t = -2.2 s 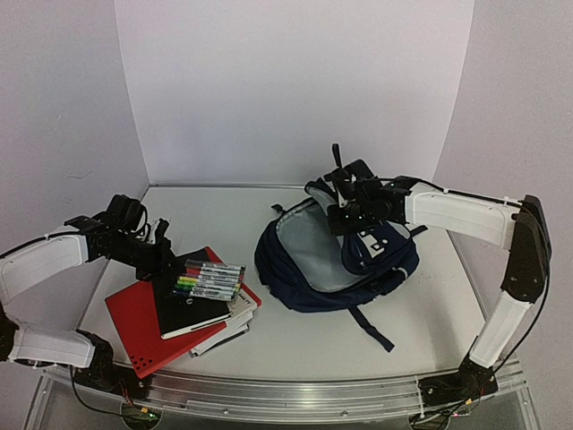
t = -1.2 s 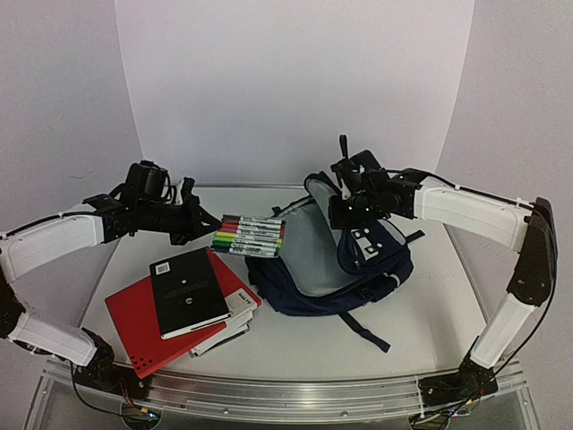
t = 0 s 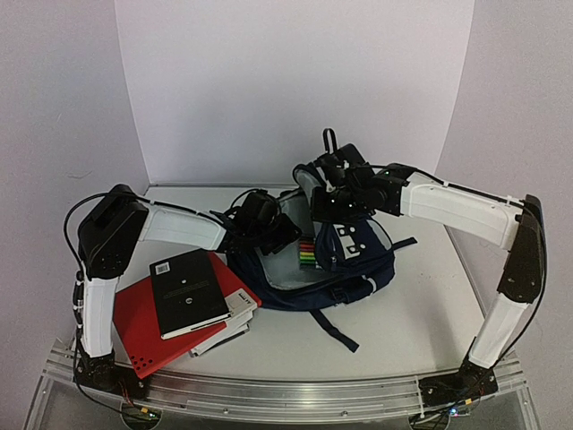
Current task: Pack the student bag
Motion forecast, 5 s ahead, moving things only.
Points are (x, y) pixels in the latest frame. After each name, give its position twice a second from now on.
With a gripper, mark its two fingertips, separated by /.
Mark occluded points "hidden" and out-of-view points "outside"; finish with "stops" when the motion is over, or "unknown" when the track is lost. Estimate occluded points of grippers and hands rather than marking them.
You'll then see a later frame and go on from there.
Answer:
black notebook: (188, 292) (188, 292) (188, 292) (188, 292) (188, 292) (188, 292) (188, 292) (189, 293) (189, 291) (187, 286) (200, 276)
left gripper: (302, 233)/(296, 239) (306, 239)/(299, 246) (320, 251)/(313, 261) (317, 239)/(308, 248) (248, 225)/(234, 238) (172, 226)/(155, 246) (163, 252)/(148, 273) (167, 255)/(151, 272) (167, 251)/(155, 264) (163, 242)/(156, 250) (177, 227)/(173, 232)

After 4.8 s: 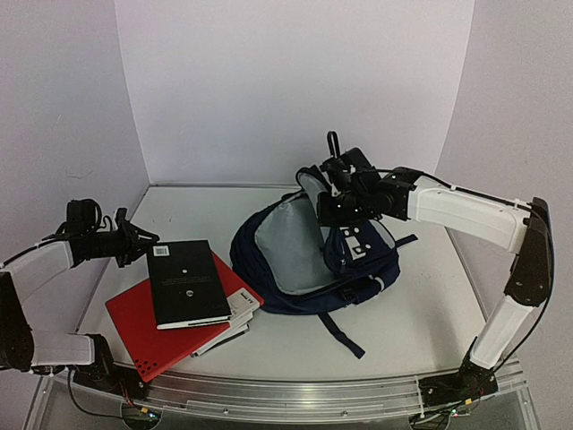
black notebook: (186, 283) (223, 265) (250, 255) (262, 256) (270, 257) (270, 260) (271, 262) (273, 262) (276, 262) (284, 251) (295, 241)
red folder: (181, 311) (180, 311) (177, 314) (171, 318) (167, 322) stops
left gripper: (160, 237)/(156, 243) (205, 210)/(201, 216) (237, 196)/(233, 201) (251, 201)/(247, 207) (262, 203)/(251, 214) (252, 215)/(239, 229) (246, 225)/(232, 240) (250, 231)/(240, 244) (255, 237)/(247, 247) (262, 234)/(257, 241) (271, 224)/(268, 229)
right gripper: (321, 218)/(326, 223) (321, 213)/(326, 219) (321, 210)/(326, 215) stops

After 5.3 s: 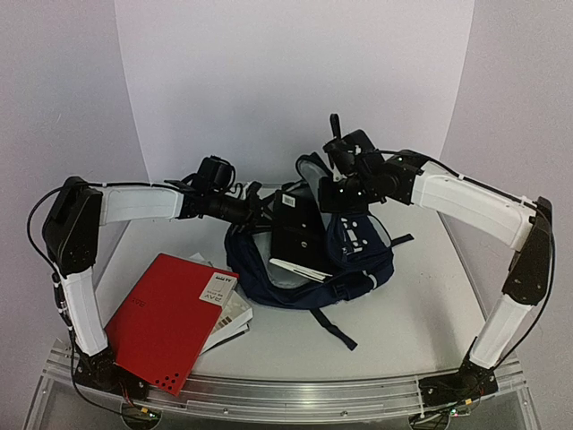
black notebook: (301, 236) (310, 227) (322, 224) (330, 231) (335, 242) (334, 244) (338, 246) hidden hidden hidden hidden
navy backpack: (310, 242) (306, 237) (304, 236) (306, 243) (308, 253) (308, 254) (313, 255) (313, 257) (313, 257) (325, 254) (337, 254)
left gripper: (278, 219)/(274, 223) (289, 211)/(285, 218) (303, 212)/(297, 221) (297, 210)/(287, 220) (281, 207)/(268, 218) (262, 196)/(243, 211) (245, 190)/(223, 207) (242, 198)/(221, 214) (259, 215)/(237, 229) (289, 238)/(270, 250) (296, 233)/(275, 244)
right gripper: (322, 204)/(327, 210) (322, 203)/(327, 208) (320, 202)/(325, 208) (312, 202)/(317, 210) (301, 201)/(307, 213) (327, 196)/(340, 209) (347, 195)/(365, 207) (372, 194)/(388, 205) (371, 232)/(382, 243) (363, 221)/(370, 233) (355, 189)/(361, 201)

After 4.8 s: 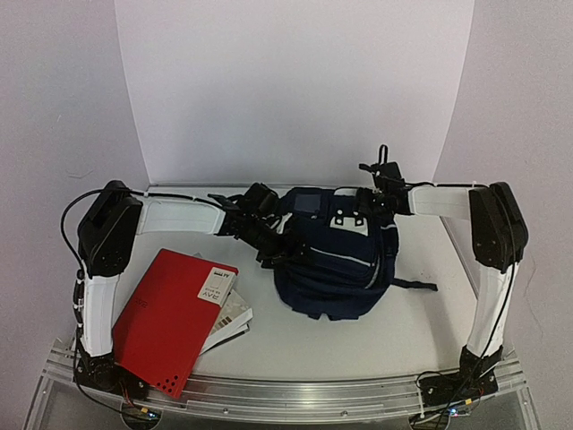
navy backpack: (335, 252) (339, 256) (339, 256) (339, 256) (339, 256) (339, 256) (341, 255) (345, 253) stops
left gripper: (312, 254)/(294, 263) (275, 204)/(250, 218) (272, 207)/(249, 223) (266, 209)/(243, 225) (259, 211)/(237, 228) (257, 212)/(234, 229) (257, 213)/(233, 231) stops
right gripper: (357, 199)/(363, 211) (347, 178)/(354, 191) (297, 231)/(304, 244) (315, 245)/(324, 255) (334, 259)/(343, 265) (323, 257)/(332, 265) (310, 252)/(318, 262) (315, 257)/(324, 265) (311, 259)/(321, 266) (296, 257)/(307, 266) (286, 257)/(297, 266)

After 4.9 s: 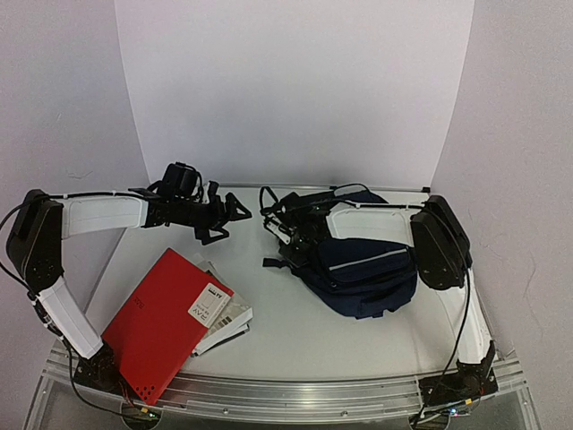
navy backpack: (347, 252) (348, 252) (350, 254) (351, 255) (343, 254) (331, 250) (319, 244) stops
left gripper: (252, 216)/(229, 235) (261, 219)/(241, 236) (279, 232)/(267, 244) (286, 241)/(281, 245) (278, 237)/(275, 241) (267, 231)/(264, 235) (254, 225)/(250, 230) stops
right gripper: (286, 256)/(297, 266) (290, 256)/(300, 265) (299, 253)/(307, 261) (306, 248)/(313, 258) (310, 264)/(318, 275) (307, 272)/(315, 285) (288, 270)/(296, 283) (286, 267)/(292, 278) (288, 267)/(294, 278) (291, 269)/(295, 278) (294, 267)/(297, 274)

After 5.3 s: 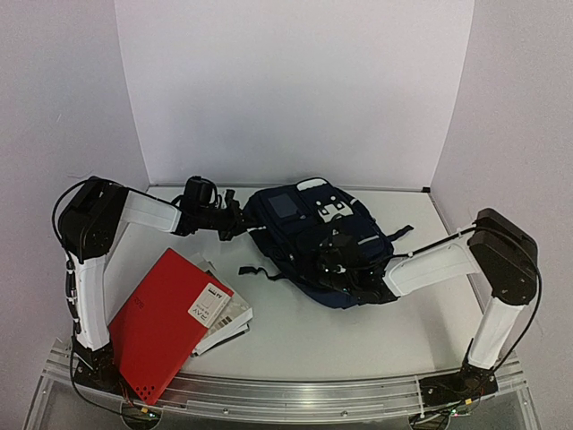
navy backpack: (319, 244) (319, 244) (318, 243) (317, 240) (315, 239) (314, 237) (313, 236) (313, 236) (313, 236) (311, 233) (308, 228)
left gripper: (252, 225)/(248, 229) (252, 226)/(248, 230) (252, 227)/(249, 231) (251, 227)/(248, 232) (250, 226)/(246, 231) (248, 216)/(240, 224) (246, 204)/(231, 217) (267, 225)/(255, 238) (280, 253)/(271, 267) (274, 251)/(268, 261) (261, 233)/(257, 238)
right gripper: (295, 263)/(298, 270) (291, 266)/(294, 272) (288, 269)/(292, 274) (289, 267)/(293, 273) (295, 271)/(299, 276) (303, 278)/(306, 284) (307, 285)/(310, 290) (305, 284)/(309, 290) (304, 284)/(308, 289) (304, 279)/(308, 284) (304, 270)/(308, 275)

